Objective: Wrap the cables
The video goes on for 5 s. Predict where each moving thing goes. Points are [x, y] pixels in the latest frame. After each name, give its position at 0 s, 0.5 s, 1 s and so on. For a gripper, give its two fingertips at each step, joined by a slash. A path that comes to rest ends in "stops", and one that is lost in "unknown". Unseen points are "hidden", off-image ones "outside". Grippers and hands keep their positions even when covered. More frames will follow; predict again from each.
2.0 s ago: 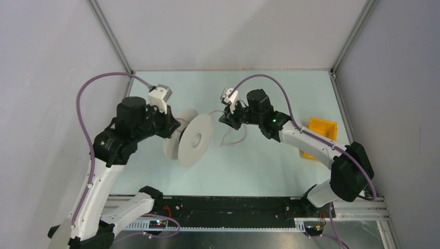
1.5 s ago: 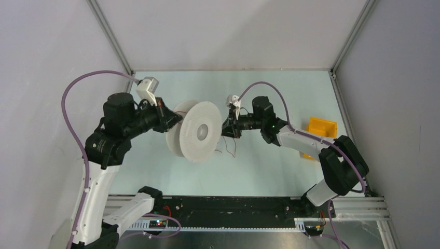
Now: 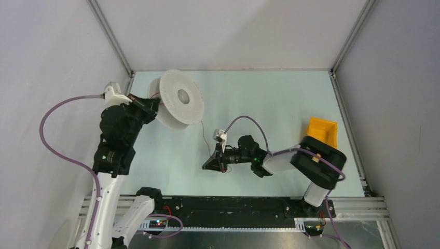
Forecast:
white spool: [176, 100] [182, 114] [186, 122] [190, 129] [194, 131] [195, 123] [196, 116] [197, 109] [196, 105] [195, 103] [195, 101]
thin red cable: [204, 131] [193, 129] [203, 129] [219, 130] [230, 130] [228, 130] [224, 132] [221, 134] [217, 133] [214, 133] [210, 133]
robot's left gripper: [157, 98]/[157, 98] [168, 108]/[168, 108] [180, 124]/[180, 124] [187, 125]/[187, 125] [182, 117]/[182, 117] [181, 111]/[181, 111] [179, 109]/[179, 109] [178, 103]/[178, 103] [177, 99]/[177, 99] [176, 98]/[176, 98] [174, 97]/[174, 97]
robot's right gripper: [202, 167]/[202, 167] [185, 152]/[185, 152] [204, 124]/[204, 124] [219, 118]/[219, 118] [222, 128]/[222, 128] [224, 126]/[224, 126] [227, 129]/[227, 129] [226, 131]/[226, 131] [218, 131]/[219, 130] [211, 130]/[212, 129] [211, 130]/[211, 129]

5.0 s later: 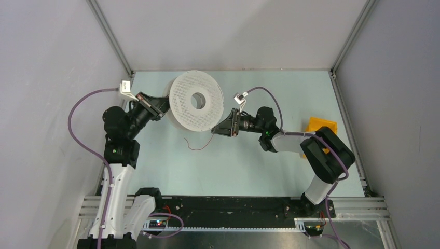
white spool: [195, 101] [193, 99] [192, 97] [190, 95] [188, 94] [185, 90] [183, 89] [182, 92] stops
thin red cable: [210, 133] [210, 128] [209, 124] [209, 120] [201, 116] [197, 111] [191, 106] [189, 107] stops
robot's left gripper: [174, 97]/[174, 97] [172, 95]/[172, 95] [169, 94]/[169, 94] [170, 96]/[170, 96] [171, 98]/[171, 98] [169, 96]/[169, 96] [167, 96]/[167, 96] [167, 98]/[167, 98] stops
robot's right gripper: [211, 130]/[212, 129] [208, 132]/[208, 131] [207, 130]/[207, 130] [207, 122]/[207, 122] [200, 117]/[200, 117] [197, 112]/[197, 112] [194, 104]/[194, 104] [190, 103]/[190, 103] [193, 101]/[193, 101] [190, 101]/[190, 101] [188, 103]/[188, 103]

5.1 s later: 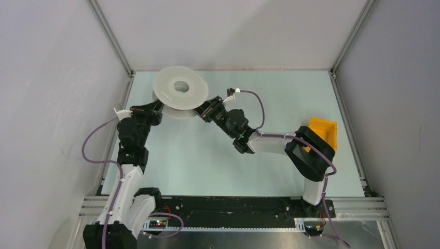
white spool: [180, 92] [183, 93] [184, 95] [186, 95] [186, 92] [190, 94] [194, 97] stops
thin red cable: [187, 107] [189, 111] [192, 113] [198, 115] [207, 111] [211, 114] [214, 116] stops
robot's left gripper: [164, 98]/[164, 98] [166, 99]/[166, 99] [168, 100]/[168, 100] [170, 101]/[170, 101] [171, 98]/[171, 98] [174, 99]/[174, 99] [179, 102]/[179, 102] stops
robot's right gripper: [189, 103]/[189, 104] [192, 106]/[193, 107] [198, 107]/[200, 109] [205, 108]/[206, 110] [214, 116]/[216, 117] [228, 108]/[230, 107] [224, 110]/[224, 108] stops

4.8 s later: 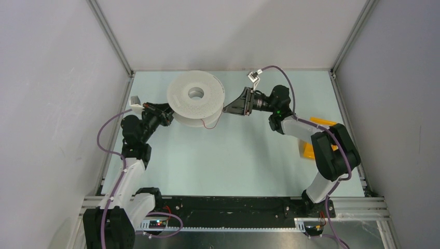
white spool: [196, 98] [196, 98] [196, 96] [195, 94] [193, 92] [193, 92] [195, 93] [199, 97] [206, 102] [223, 111] [232, 121]
thin red cable: [216, 118] [215, 118] [209, 114] [204, 110] [202, 107] [202, 106] [203, 107] [208, 109] [214, 110] [229, 116] [236, 125]
robot's left gripper: [180, 102]/[180, 102] [180, 102]/[180, 102] [178, 100]/[178, 100] [178, 97]/[178, 97] [177, 97]/[177, 97] [177, 97]/[177, 97] [179, 99]/[179, 99] [179, 99]/[179, 99] [186, 102]/[186, 102] [211, 112]/[211, 112] [218, 118]/[218, 118]
robot's right gripper: [223, 110]/[223, 108] [223, 109]/[223, 109] [218, 107]/[218, 107] [209, 100]/[209, 100] [208, 97]/[208, 97] [206, 96]/[206, 96] [209, 98]/[209, 98] [216, 99]/[217, 100] [237, 109]/[239, 110] [257, 118]/[259, 119] [259, 121]/[262, 122]

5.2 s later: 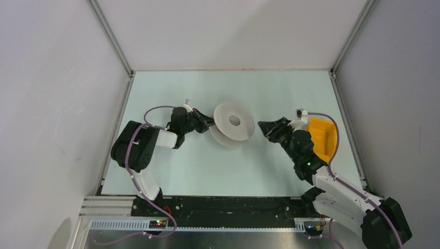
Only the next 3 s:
robot's left gripper: [218, 121]/[218, 121] [215, 123]/[216, 122] [211, 126]/[212, 125] [205, 128]/[207, 126] [198, 126]/[199, 124] [182, 109]/[192, 109] [175, 123]/[191, 130]
robot's right gripper: [259, 122]/[262, 123] [259, 123]/[262, 124] [260, 123]/[262, 125] [260, 124]/[262, 125] [266, 127]/[269, 128] [272, 131]/[287, 131] [288, 134]/[308, 135]

